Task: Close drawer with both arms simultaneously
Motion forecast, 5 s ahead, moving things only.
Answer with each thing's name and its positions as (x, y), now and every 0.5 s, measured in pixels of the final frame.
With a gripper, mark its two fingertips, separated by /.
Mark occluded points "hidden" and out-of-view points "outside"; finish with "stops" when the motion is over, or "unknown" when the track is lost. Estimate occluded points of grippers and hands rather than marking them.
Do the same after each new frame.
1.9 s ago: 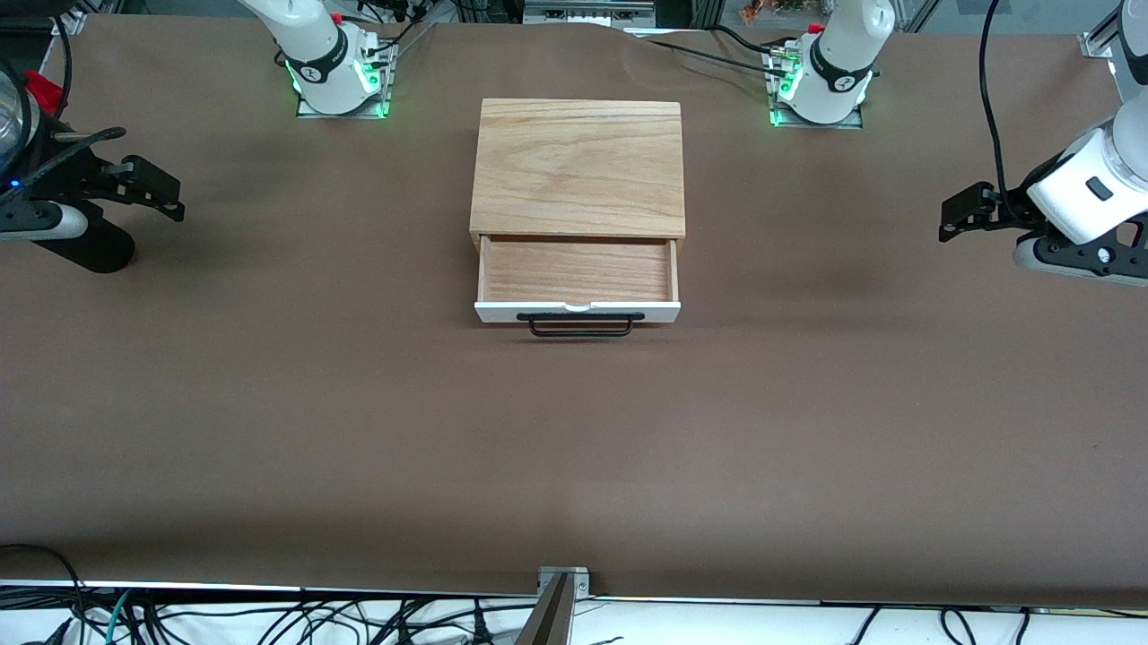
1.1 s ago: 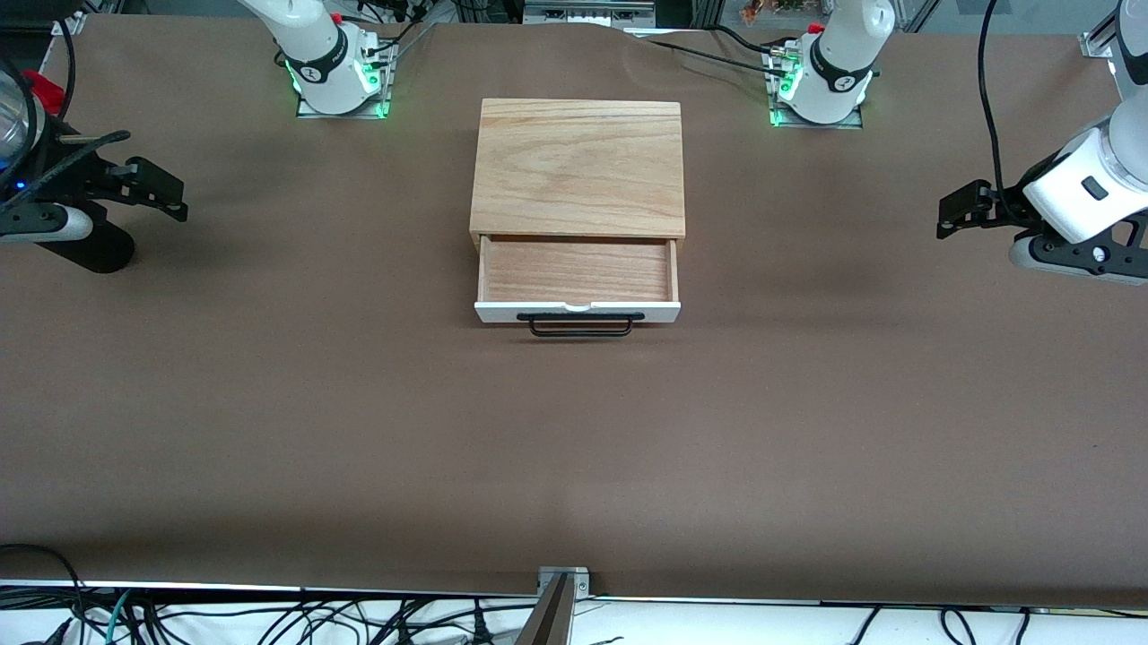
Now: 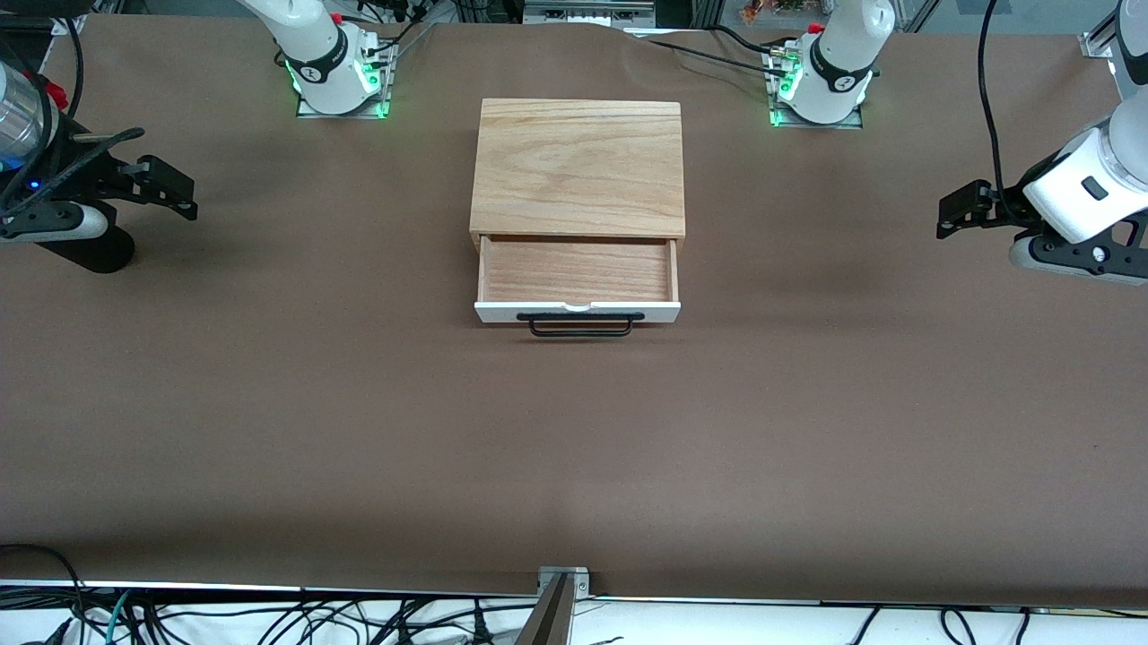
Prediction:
robot's left gripper: (940, 232)/(1012, 243) (940, 232)/(1012, 243) (940, 232)/(1012, 243) (919, 226)/(986, 240) (910, 227)/(975, 242) (883, 232)/(944, 249) (805, 286)/(862, 305) (773, 306)/(829, 323) (746, 327)/(800, 343) (702, 343)/(752, 358) (674, 348)/(722, 363)
robot's right gripper: (117, 218)/(190, 214) (118, 218)/(191, 213) (118, 218)/(191, 213) (118, 218)/(191, 213) (117, 218)/(191, 213) (117, 218)/(190, 214) (114, 221)/(186, 218) (139, 226)/(209, 220) (254, 256)/(312, 243) (344, 276)/(392, 261) (417, 318)/(458, 306)

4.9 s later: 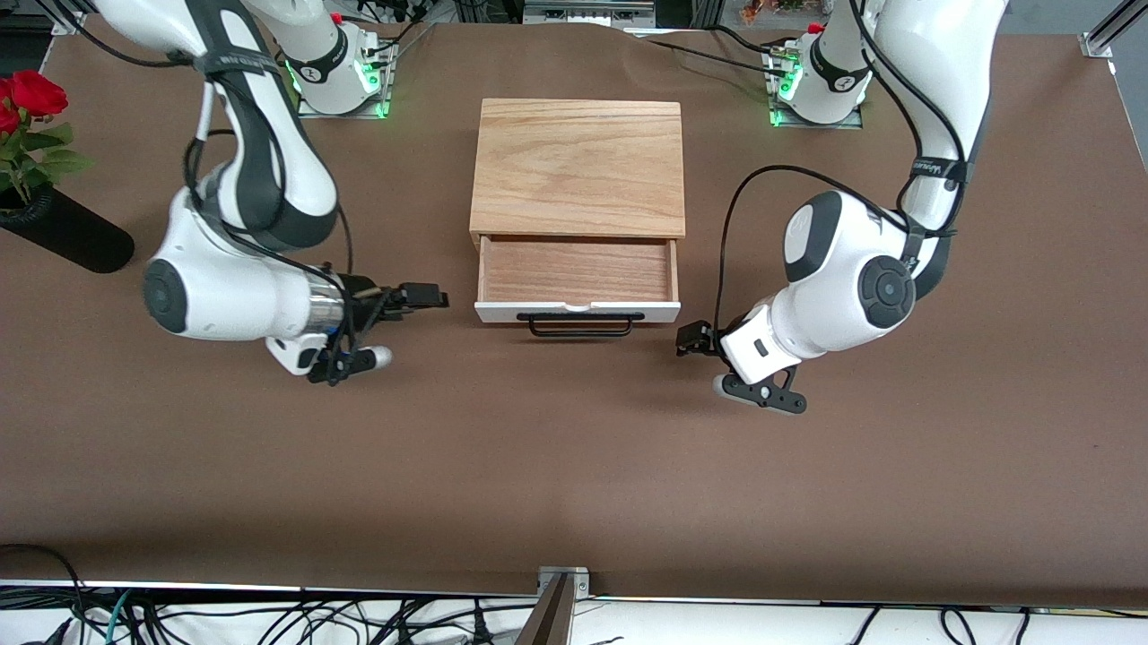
white-fronted wooden drawer: (578, 256) (578, 256) (578, 256) (578, 256) (578, 255) (578, 241) (578, 225) (578, 209) (578, 199) stops
robot's left gripper: (678, 350)/(727, 365) (658, 342)/(705, 357) (650, 339)/(696, 355) (644, 330)/(690, 345) (646, 320)/(691, 335) (644, 314)/(689, 330) (641, 297)/(685, 313) (644, 279)/(688, 296) (642, 249)/(685, 268) (644, 250)/(687, 268) (682, 292)/(728, 309)
robot's right gripper: (402, 314)/(445, 302) (457, 336)/(497, 327) (466, 340)/(505, 331) (469, 338)/(507, 328) (473, 327)/(511, 317) (473, 320)/(510, 309) (475, 300)/(510, 287) (473, 269)/(507, 255) (470, 256)/(504, 243) (465, 257)/(497, 243) (443, 284)/(476, 270)

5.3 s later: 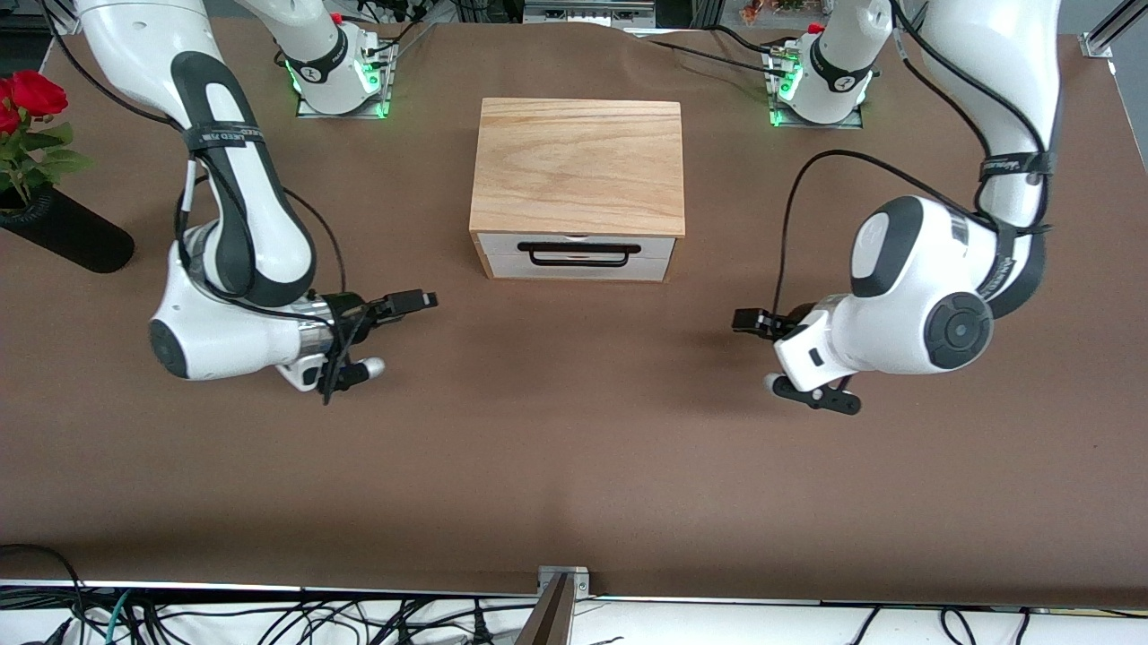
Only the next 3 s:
robot's left gripper: (736, 324)/(787, 339) (819, 331)/(882, 346) (915, 267)/(986, 277) (923, 236)/(995, 245) stops
robot's right gripper: (400, 313)/(434, 299) (295, 344)/(345, 323) (208, 344)/(269, 325) (137, 290)/(208, 271) (119, 242)/(191, 224) (117, 217)/(188, 202) (117, 217)/(189, 202)

